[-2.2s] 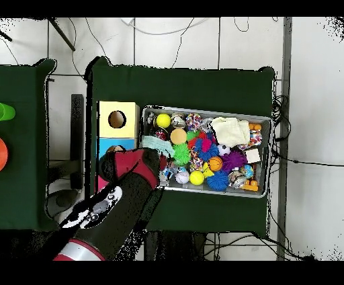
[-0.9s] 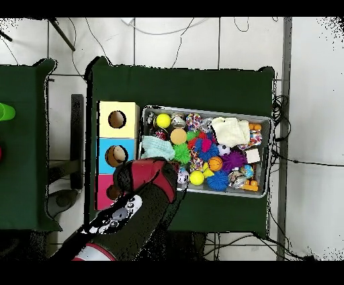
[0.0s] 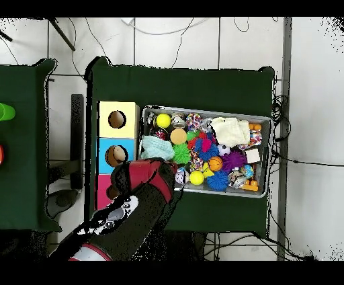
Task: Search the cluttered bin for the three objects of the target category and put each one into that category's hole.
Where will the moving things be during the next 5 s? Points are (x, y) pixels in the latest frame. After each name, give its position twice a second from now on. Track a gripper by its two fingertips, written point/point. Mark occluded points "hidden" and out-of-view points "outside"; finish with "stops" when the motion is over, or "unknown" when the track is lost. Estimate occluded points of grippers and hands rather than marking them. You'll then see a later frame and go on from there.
gripper: (177, 161)/(186, 164) (176, 162)/(185, 165) (184, 159)/(193, 163) (184, 147)/(193, 151) (173, 137)/(182, 140) (162, 141)/(171, 143) (161, 141)/(170, 145) (169, 152)/(177, 157) (172, 162)/(180, 167) (168, 162)/(176, 167) (171, 164)/(171, 164)

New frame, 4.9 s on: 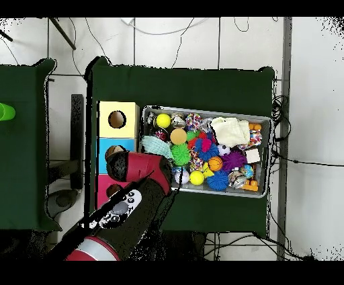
light blue cloth: (156, 151) (156, 151) (156, 151) hidden hidden (240, 139) (271, 152) (264, 149) (256, 147) (251, 145) (250, 142)
gripper: (171, 164)/(172, 164) (171, 164)/(171, 164) (172, 162)/(172, 162) (174, 167)/(174, 167) (193, 158)/(193, 158) (268, 141)/(268, 141) (299, 152)/(299, 152) (281, 143)/(281, 143) (271, 133)/(271, 133) (258, 124)/(258, 124) (253, 119)/(253, 119)

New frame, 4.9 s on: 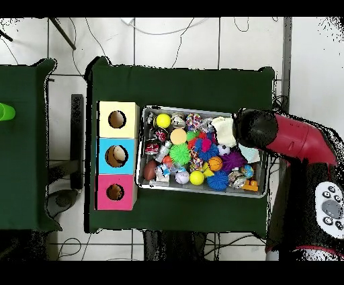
light blue cloth: (250, 143) (249, 136) (242, 134) (239, 134) (228, 133) (207, 133) hidden hidden hidden (186, 131) (185, 131)
gripper: (253, 119)/(253, 119) (236, 123)/(236, 123) (226, 128)/(226, 128) (227, 131)/(227, 131) (213, 131)/(213, 131) (194, 132)/(194, 132) (188, 131)/(188, 131) (184, 127)/(184, 127) (191, 124)/(191, 124) (193, 123)/(204, 126) (195, 128)/(206, 131)

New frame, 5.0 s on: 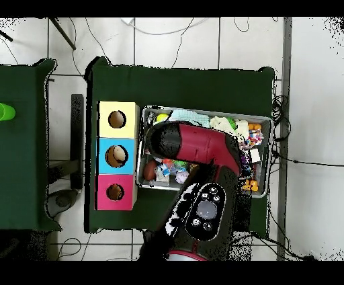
gripper: (195, 128)/(206, 131) (218, 137)/(228, 143) (234, 152)/(245, 157) (227, 149)/(239, 153) (232, 144)/(243, 148) (230, 148)/(241, 151) (224, 152)/(234, 154) (220, 150)/(231, 153) (222, 151)/(233, 153) (223, 151)/(234, 153) (229, 153)/(239, 155)

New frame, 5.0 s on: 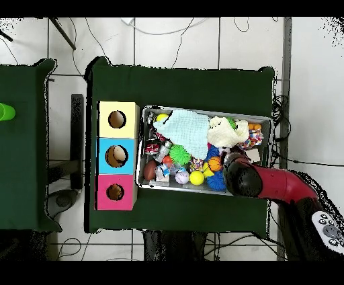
gripper: (228, 153)/(238, 155) (231, 154)/(241, 156) (226, 153)/(236, 154) (226, 152)/(236, 153) (229, 153)/(233, 153) (230, 154)/(230, 154) (232, 151)/(232, 151) (227, 156)/(227, 156) (226, 145)/(226, 145) (237, 141)/(237, 141) (236, 144)/(236, 144)

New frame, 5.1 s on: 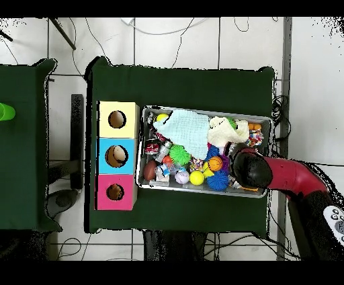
gripper: (236, 144)/(236, 144) (233, 142)/(233, 142) (226, 142)/(237, 144) (226, 142)/(236, 144) (224, 140)/(233, 143) (223, 142)/(233, 145) (226, 141)/(236, 144) (232, 136)/(243, 139) (233, 125)/(244, 129) (233, 122)/(243, 125) (230, 123)/(240, 126)

